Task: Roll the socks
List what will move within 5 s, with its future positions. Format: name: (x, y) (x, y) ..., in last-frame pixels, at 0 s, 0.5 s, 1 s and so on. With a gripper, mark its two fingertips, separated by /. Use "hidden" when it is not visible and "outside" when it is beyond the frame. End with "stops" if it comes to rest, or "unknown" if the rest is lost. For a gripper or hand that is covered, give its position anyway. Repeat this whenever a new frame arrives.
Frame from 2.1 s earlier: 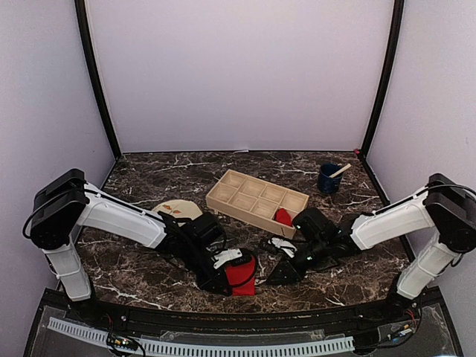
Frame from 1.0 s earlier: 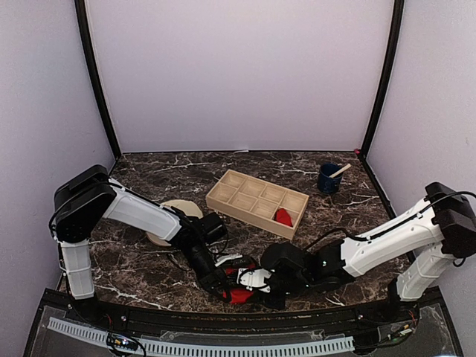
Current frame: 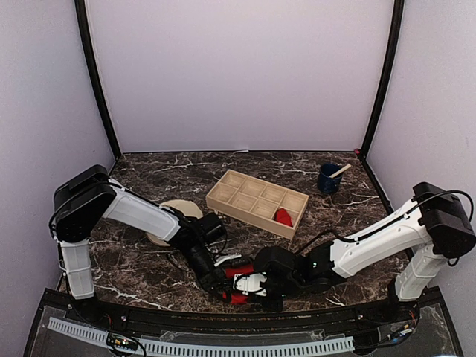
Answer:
red sock: (240, 284) (240, 277) (244, 277) (248, 278) stops
robot's left gripper: (227, 299)/(228, 300) (224, 281)/(226, 285) (225, 272)/(228, 280) (229, 273)/(233, 285) (232, 280)/(234, 295) (235, 283)/(236, 300) (237, 287)/(237, 297) (237, 293)/(237, 295) stops
robot's right gripper: (248, 301)/(248, 300) (249, 294)/(249, 293) (253, 292)/(253, 292) (256, 293)/(256, 293) (257, 294)/(257, 294) (258, 295)/(258, 294) (258, 295)/(258, 295) (258, 296)/(258, 295) (258, 294)/(260, 292) (265, 289)/(267, 288) (272, 278)/(274, 275)

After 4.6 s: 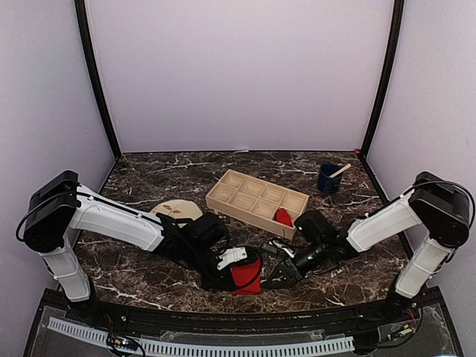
red sock: (247, 277) (248, 280) (249, 284) (247, 285) (246, 286) (245, 286) (246, 287) (247, 285) (252, 283) (255, 282) (257, 282)
robot's left gripper: (234, 288)/(235, 289) (236, 292)/(236, 293) (236, 296)/(237, 297) (235, 298)/(236, 298) (236, 298)/(236, 299) (236, 298)/(236, 299) (234, 296)/(235, 299) (232, 286)/(234, 291) (229, 274)/(232, 281) (232, 270)/(235, 282) (236, 276)/(238, 293)
robot's right gripper: (266, 286)/(268, 284) (271, 279)/(274, 275) (264, 293)/(267, 284) (255, 299)/(257, 289) (252, 303)/(254, 292) (254, 300)/(254, 298) (252, 301)/(252, 300) (254, 295)/(254, 294) (258, 293)/(259, 293) stops

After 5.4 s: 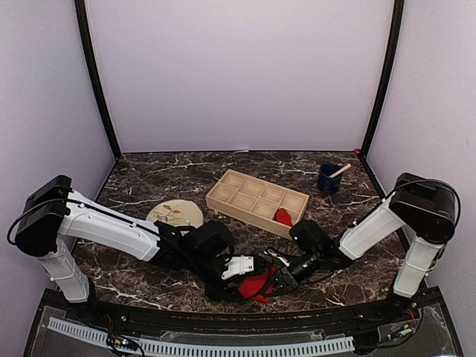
red sock: (257, 283) (258, 285) (258, 286) (258, 286) (256, 285) (253, 284) (255, 282) (254, 285) (252, 287) (251, 289) (250, 290)
robot's left gripper: (242, 282)/(242, 300) (247, 284)/(247, 301) (247, 291)/(247, 297) (246, 292)/(247, 295) (244, 292)/(244, 295) (240, 294)/(240, 296) (242, 293)/(243, 294) (242, 297)/(242, 298) stops
robot's right gripper: (262, 295)/(263, 295) (263, 295)/(263, 295) (263, 295)/(263, 295) (262, 295)/(264, 293) (268, 290)/(270, 288) (277, 281)/(280, 278) (277, 284)/(280, 278) (266, 296)/(270, 287) (260, 302)/(263, 291) (257, 302)/(260, 292) (256, 301)/(256, 299)

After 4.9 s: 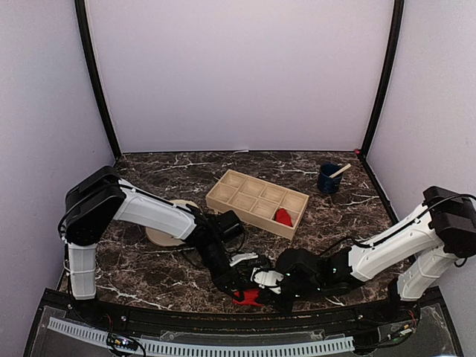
red sock: (250, 291) (249, 287) (252, 282) (256, 281) (257, 283) (256, 285) (256, 288) (259, 289) (259, 289) (257, 288) (255, 286)
robot's left gripper: (241, 299)/(241, 300) (236, 288)/(238, 290) (231, 277)/(234, 280) (236, 271)/(238, 278) (239, 281)/(240, 298) (243, 281)/(244, 299) (246, 282)/(246, 300) (249, 291)/(249, 296) (249, 292)/(249, 295) (243, 289)/(243, 292) (241, 289)/(242, 292)
robot's right gripper: (256, 301)/(257, 299) (256, 295)/(257, 294) (258, 292)/(259, 291) (261, 292)/(261, 291) (262, 293)/(262, 293) (263, 295)/(263, 295) (263, 296)/(263, 295) (263, 296)/(263, 296) (262, 296)/(264, 294) (268, 291)/(270, 289) (276, 279)/(279, 278)

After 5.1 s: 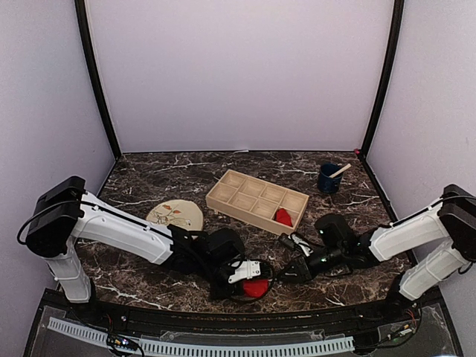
red sock: (255, 286) (260, 290) (259, 291) (259, 292) (258, 294) (257, 295) (258, 294) (259, 291) (262, 287) (265, 284) (268, 285)
robot's left gripper: (242, 291)/(243, 294) (252, 297)/(252, 299) (251, 298)/(251, 300) (250, 300)/(251, 301) (250, 300)/(251, 301) (250, 301)/(251, 302) (249, 299)/(250, 301) (242, 288)/(244, 292) (238, 282)/(241, 286) (232, 268)/(236, 275) (242, 274)/(246, 287)
robot's right gripper: (278, 278)/(281, 276) (283, 280)/(286, 277) (280, 289)/(285, 283) (267, 302)/(273, 292) (264, 306)/(269, 294) (265, 304)/(267, 297) (265, 302)/(266, 300) (266, 296)/(267, 294) (269, 294)/(270, 293) (272, 291)/(273, 290) (274, 290)/(275, 289)

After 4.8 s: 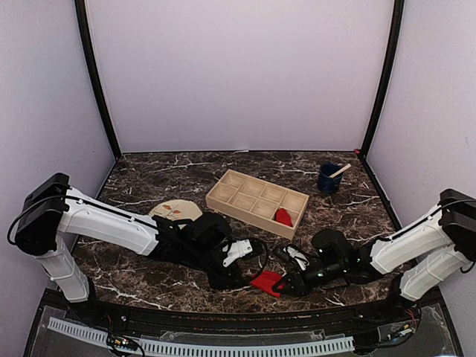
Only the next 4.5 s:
red sock: (268, 283) (268, 287) (268, 291) (270, 293) (272, 294) (274, 295) (271, 293) (261, 285) (258, 282) (260, 281)
robot's left gripper: (241, 274)/(244, 284) (247, 273)/(250, 287) (253, 282)/(253, 299) (259, 279)/(259, 296) (260, 282)/(259, 299) (261, 290)/(260, 297) (259, 291)/(259, 293) (247, 283)/(247, 285) stops
robot's right gripper: (273, 288)/(274, 288) (273, 293)/(274, 293) (273, 293)/(273, 293) (273, 295)/(273, 295) (273, 296)/(274, 296) (274, 297)/(275, 297) (271, 295)/(273, 294) (269, 288)/(274, 286) (274, 281)/(280, 278) (278, 276)/(283, 271)

